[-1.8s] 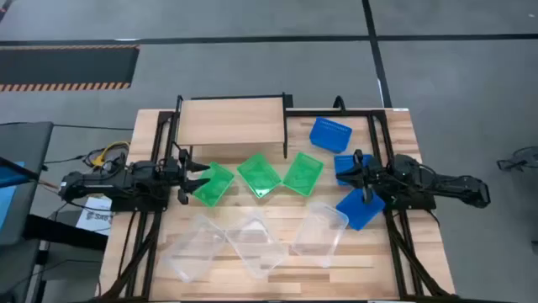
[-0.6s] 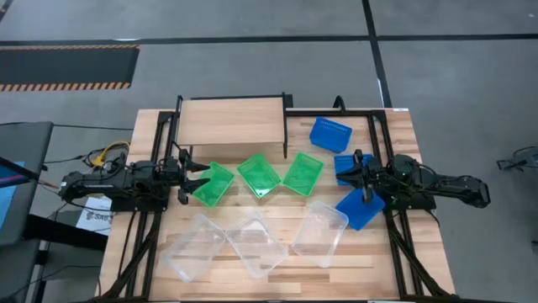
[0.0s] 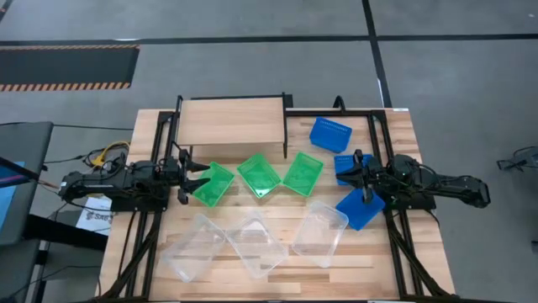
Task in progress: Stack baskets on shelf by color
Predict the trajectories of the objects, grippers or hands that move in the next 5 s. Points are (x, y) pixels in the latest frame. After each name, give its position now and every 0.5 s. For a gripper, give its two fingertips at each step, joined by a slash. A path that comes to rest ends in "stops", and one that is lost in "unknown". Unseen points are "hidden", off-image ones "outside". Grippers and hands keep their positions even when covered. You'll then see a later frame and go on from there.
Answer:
blue plastic basket: (356, 170) (356, 170) (356, 170) (356, 170) (356, 170) (356, 170) (356, 170) (358, 170) (351, 163) (314, 128) (266, 106)
robot's left gripper: (210, 168)/(210, 179) (211, 171)/(209, 175) (207, 158)/(205, 157) (181, 135)/(172, 135) (167, 123)/(157, 124) (178, 129)/(171, 130) stops
robot's right gripper: (335, 178)/(335, 175) (335, 178)/(335, 175) (335, 177)/(335, 175) (341, 165)/(341, 163) (326, 154)/(327, 153) (337, 168)/(345, 163) (335, 173)/(346, 168) (340, 173)/(345, 171) (339, 174)/(340, 174) (308, 128)/(308, 128) (256, 116)/(256, 115)

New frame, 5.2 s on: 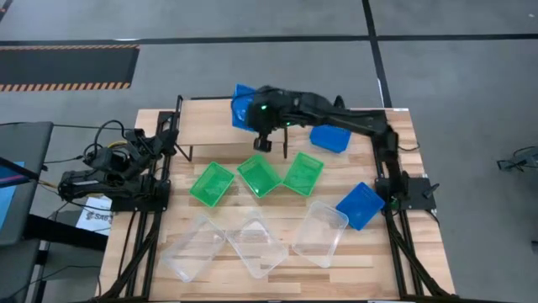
blue plastic basket: (248, 109) (255, 115) (253, 115) (253, 115) (253, 115) (251, 115) (251, 115) (242, 115) stops
robot's left gripper: (179, 131)/(171, 130) (180, 132)/(174, 132) (181, 132)/(174, 132) (183, 134)/(176, 134) (181, 133)/(174, 133) (180, 133)/(173, 133) (180, 131)/(173, 131) (179, 130)/(172, 129) (208, 131)/(208, 135) (224, 103)/(225, 103) (224, 107)/(224, 107)
robot's right gripper: (250, 126)/(251, 125) (253, 131)/(253, 127) (259, 121)/(263, 107) (298, 109)/(305, 99) (273, 128)/(278, 118) (254, 118)/(258, 108) (275, 120)/(279, 113) (252, 121)/(255, 113) (268, 102)/(272, 95) (294, 101)/(298, 94) (318, 106)/(323, 100)

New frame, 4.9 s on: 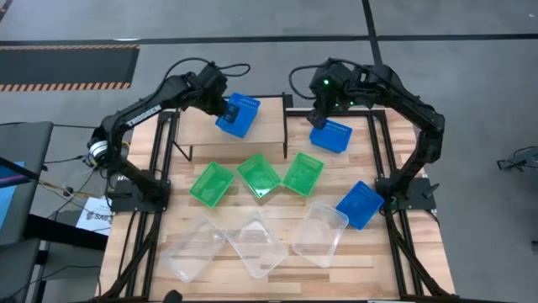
blue plastic basket: (238, 114) (240, 114) (238, 114) (222, 114) (211, 115) (201, 116) (194, 118) stops
robot's left gripper: (225, 109)/(225, 109) (225, 107)/(227, 109) (221, 111)/(225, 113) (209, 114)/(209, 114) (180, 105)/(180, 105) (183, 119)/(183, 119) (178, 119)/(180, 119) (173, 117)/(178, 117) (161, 115)/(165, 115) stops
robot's right gripper: (314, 106)/(319, 99) (317, 105)/(322, 99) (316, 105)/(321, 98) (316, 104)/(320, 98) (310, 102)/(315, 95) (308, 109)/(312, 102) (307, 110)/(312, 103) (281, 114)/(285, 107) (310, 124)/(313, 118) (327, 135)/(332, 132) (310, 133)/(319, 130)

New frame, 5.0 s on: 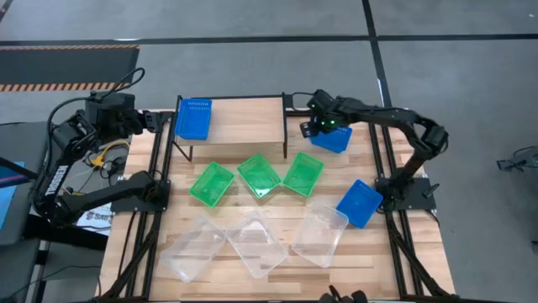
blue plastic basket: (330, 135) (332, 135) (330, 127) (272, 89) (217, 93) (200, 102) (200, 106) (200, 107) (197, 101) (194, 95) (195, 108)
robot's right gripper: (310, 133)/(319, 130) (308, 135)/(315, 134) (318, 137)/(318, 137) (273, 107)/(273, 107) (223, 117)/(223, 116) (207, 125)/(208, 124) (207, 122)/(207, 120) (204, 127)/(205, 124) (205, 125)/(206, 122) (194, 117)/(195, 115) (194, 124)/(195, 122)

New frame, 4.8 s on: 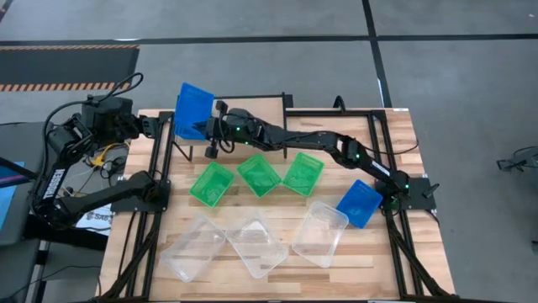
blue plastic basket: (360, 204) (360, 204) (360, 204) (360, 204) (360, 204) (360, 204) (360, 204) (360, 204) (361, 204) (367, 201) (354, 160)
robot's right gripper: (194, 125)/(194, 123) (197, 126)/(198, 123) (198, 127)/(199, 123) (203, 119)/(207, 108) (307, 118)/(315, 109) (356, 192)/(365, 187) (367, 227)/(374, 219) (356, 227)/(365, 216) (355, 228)/(362, 219) (360, 227)/(361, 227) (345, 179)/(345, 179)

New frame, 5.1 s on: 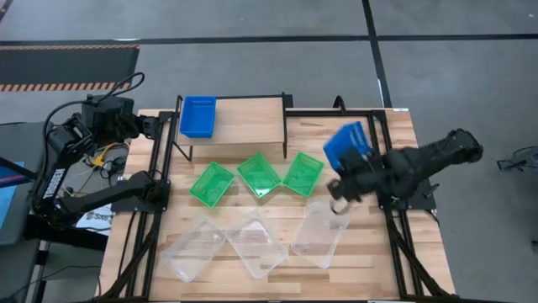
blue plastic basket: (348, 147) (255, 91) (209, 88) (208, 97) (205, 103) (202, 107) (201, 111) (202, 116) stops
robot's right gripper: (333, 166)/(333, 166) (250, 117)/(250, 117) (209, 115)/(209, 115) (207, 125)/(207, 125) (208, 128)/(208, 126) (209, 129)/(210, 126) (209, 130)/(210, 126) (206, 122)/(211, 111) (243, 107)/(244, 107) (237, 125)/(237, 125) (219, 128)/(219, 128)

